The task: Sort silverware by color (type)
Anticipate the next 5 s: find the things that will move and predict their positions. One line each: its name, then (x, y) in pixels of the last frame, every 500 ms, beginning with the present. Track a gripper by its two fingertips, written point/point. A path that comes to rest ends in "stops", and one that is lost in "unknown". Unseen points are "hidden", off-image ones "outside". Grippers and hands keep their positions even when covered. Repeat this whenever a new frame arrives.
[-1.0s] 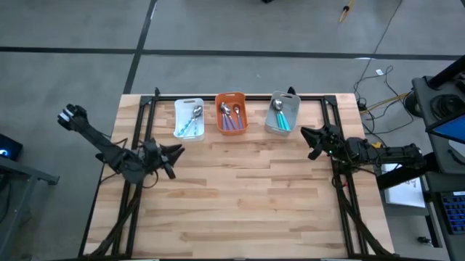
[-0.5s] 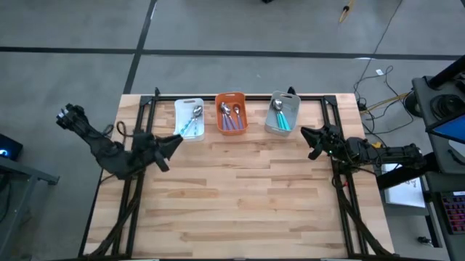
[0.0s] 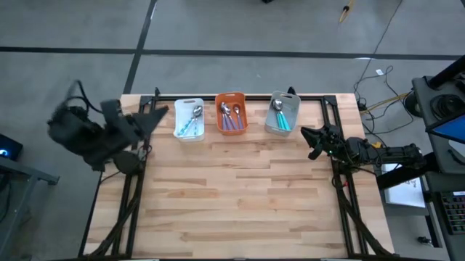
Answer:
robot's left gripper: (169, 108)/(168, 108) (142, 63)/(137, 59) (160, 78)/(156, 74) (222, 139)/(222, 139) (278, 212)/(281, 215) (277, 234)/(280, 238) (288, 260)/outside outside outside (315, 232)/(314, 235) (311, 169)/(313, 172)

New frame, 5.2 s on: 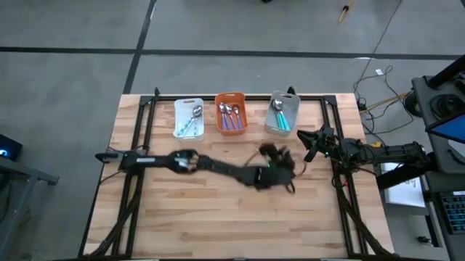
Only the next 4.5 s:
robot's left gripper: (288, 147)/(290, 150) (235, 124)/(237, 127) (192, 132)/(193, 135) (182, 139)/(183, 143) stops

